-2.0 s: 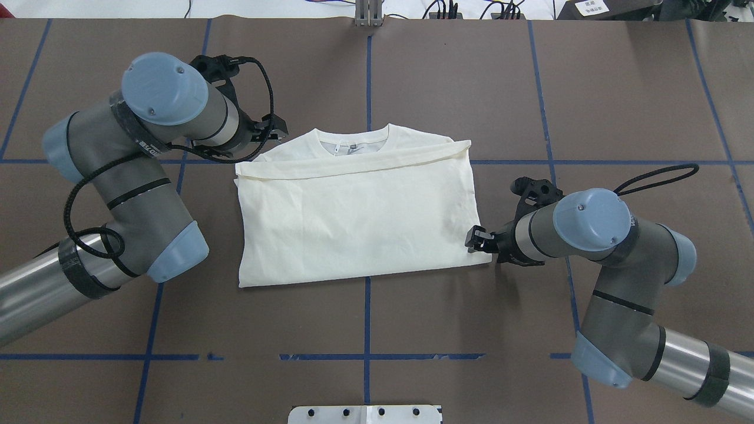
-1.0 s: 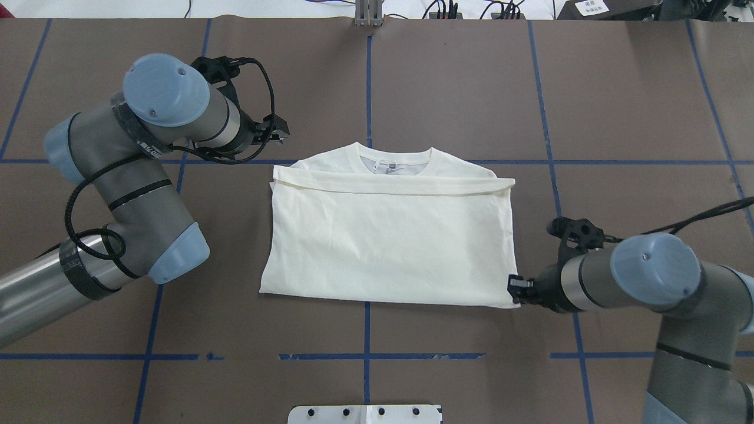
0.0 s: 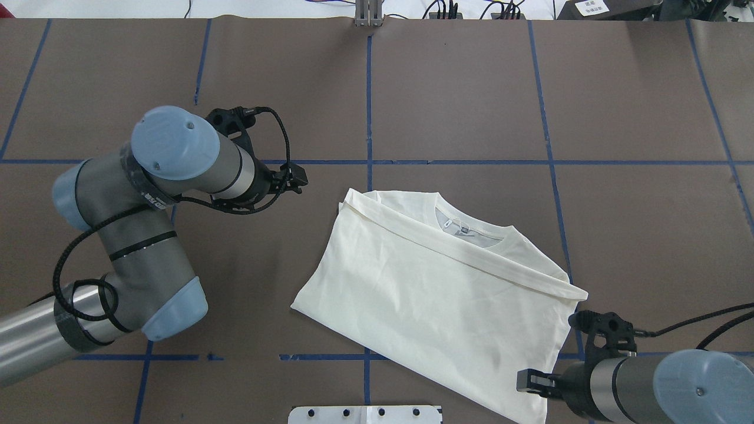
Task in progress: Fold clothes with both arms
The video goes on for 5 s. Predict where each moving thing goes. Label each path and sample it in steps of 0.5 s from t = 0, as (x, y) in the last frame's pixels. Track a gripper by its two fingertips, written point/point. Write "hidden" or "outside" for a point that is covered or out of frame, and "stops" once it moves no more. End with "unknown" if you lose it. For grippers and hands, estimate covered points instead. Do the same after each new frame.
white T-shirt: (443, 294) (443, 294) (443, 294) (443, 294) (443, 294) (435, 292) (401, 262) (365, 230) (361, 218) stops
robot's left gripper: (256, 207)/(299, 192) (283, 281)/(325, 260) (284, 301)/(320, 283) (285, 304)/(310, 291) (298, 305)/(305, 301) (292, 287)/(293, 286) (277, 200)/(278, 200) (281, 125)/(282, 125) (306, 98)/(307, 97) (299, 95)/(310, 89) (270, 104)/(309, 90)
robot's right gripper: (519, 382)/(548, 390) (494, 289)/(536, 306) (492, 270)/(534, 287) (491, 268)/(533, 286) (491, 268)/(533, 286) (492, 267)/(534, 285) (492, 267)/(534, 285) (493, 267)/(535, 285) (493, 268)/(534, 286) (484, 264)/(525, 282) (443, 255)/(489, 268)

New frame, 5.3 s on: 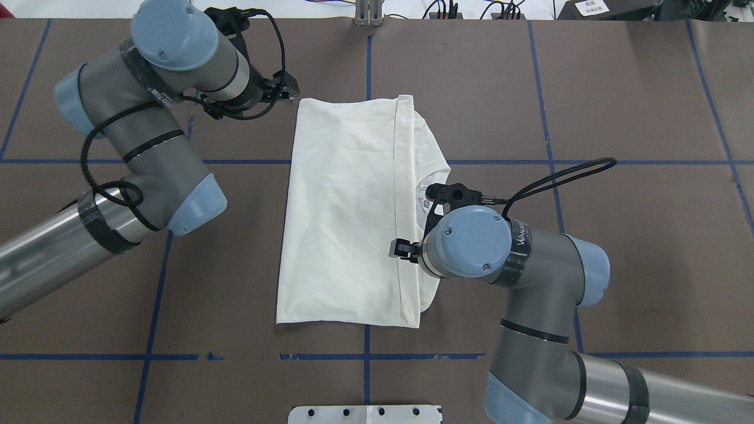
robot's left gripper: (243, 115)/(288, 103) (230, 136)/(276, 123) (230, 143)/(276, 131) (229, 147)/(275, 135) (230, 149)/(276, 137) (238, 157)/(283, 144) (242, 158)/(288, 146) (246, 169)/(291, 155) (275, 264)/(317, 240) (271, 314)/(312, 288) (269, 326)/(305, 301)
robot's right gripper: (407, 256)/(453, 264) (393, 283)/(439, 283) (391, 299)/(436, 298) (402, 304)/(446, 302) (410, 304)/(455, 301) (439, 293)/(484, 288) (457, 264)/(504, 259) (429, 221)/(478, 216) (418, 216)/(467, 214) (415, 219)/(463, 219) (415, 220)/(462, 221)

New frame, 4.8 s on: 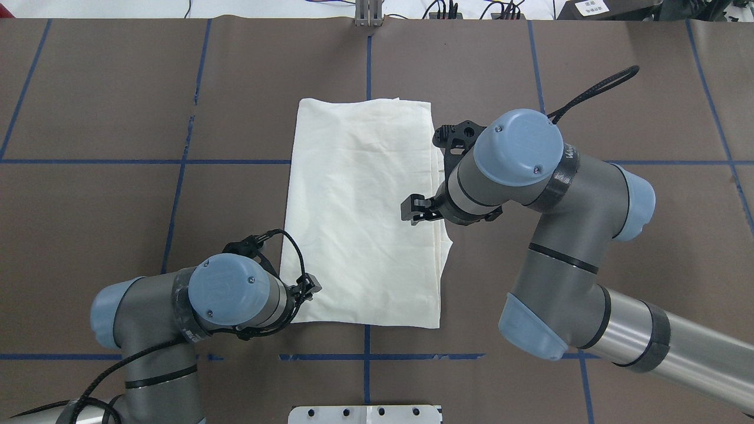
robot's left gripper: (268, 325)/(307, 298) (272, 323)/(300, 304) (278, 322)/(295, 311) (281, 327)/(295, 318) (288, 324)/(289, 323) (295, 325)/(296, 324) stops
robot's right gripper: (415, 220)/(462, 220) (415, 220)/(462, 220) (415, 219)/(463, 220) (416, 219)/(463, 220) (415, 220)/(463, 221) (409, 247)/(456, 257) (408, 285)/(453, 294) (412, 293)/(456, 302) (411, 295)/(455, 304) (417, 297)/(445, 303) (421, 297)/(438, 300)

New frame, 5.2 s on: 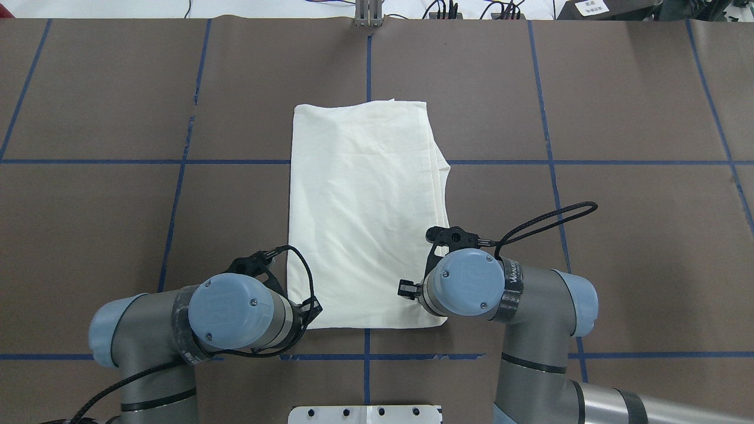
white T-shirt: (365, 217) (365, 219) (356, 251) (352, 250) (350, 235) (349, 214) (346, 201) (345, 197) stops
robot's left gripper: (298, 327)/(299, 326) (299, 331)/(300, 331) (302, 384)/(303, 383) (301, 381)/(302, 380) (291, 295)/(292, 294) (277, 214)/(278, 213) (276, 156)/(277, 156) (266, 142)/(274, 139) (234, 124)/(273, 108) (207, 115)/(250, 102) (199, 114)/(242, 101)
robot's right gripper: (424, 296)/(430, 297) (423, 294)/(425, 294) (422, 316)/(425, 317) (426, 330)/(428, 330) (413, 269)/(416, 270) (389, 191)/(391, 192) (382, 159)/(385, 160) (382, 146)/(405, 155) (376, 130)/(417, 145) (352, 177)/(395, 185) (355, 178)/(397, 177)

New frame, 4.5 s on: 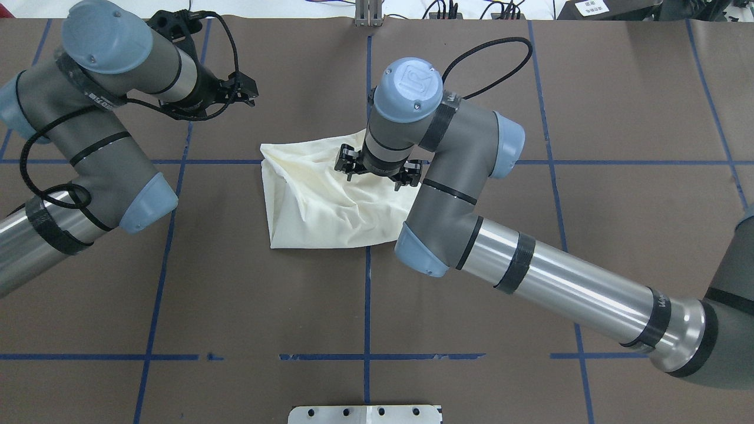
white T-shirt: (345, 194) (345, 194) (345, 194) (346, 193) (346, 193) (346, 193) (346, 193) (346, 194) (344, 203) (342, 209) (341, 210)
robot's left gripper: (207, 115)/(250, 102) (199, 114)/(242, 101) (192, 120)/(236, 107) (189, 124)/(232, 110) (225, 159)/(266, 148) (259, 168)/(294, 161) (284, 191)/(317, 186) (299, 215)/(332, 213) (291, 254)/(323, 250) (303, 289)/(336, 285) (271, 302)/(304, 299)
robot's right gripper: (352, 177)/(395, 185) (355, 178)/(397, 177) (370, 147)/(410, 144) (386, 121)/(426, 117) (405, 87)/(447, 84) (427, 76)/(469, 76) (436, 73)/(479, 74) (438, 73)/(481, 73) (443, 71)/(486, 72) (445, 71)/(488, 72) (459, 70)/(502, 70)

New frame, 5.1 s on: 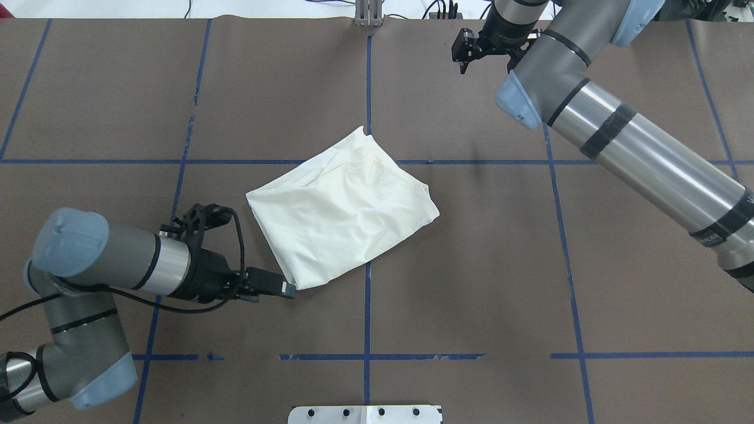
robot's left gripper: (263, 295)/(295, 292) (164, 201)/(196, 201) (15, 107)/(58, 116) outside outside outside outside outside stops
robot's right gripper: (465, 71)/(508, 71) (540, 79)/(583, 76) (646, 97)/(691, 89) outside outside outside outside outside outside stops

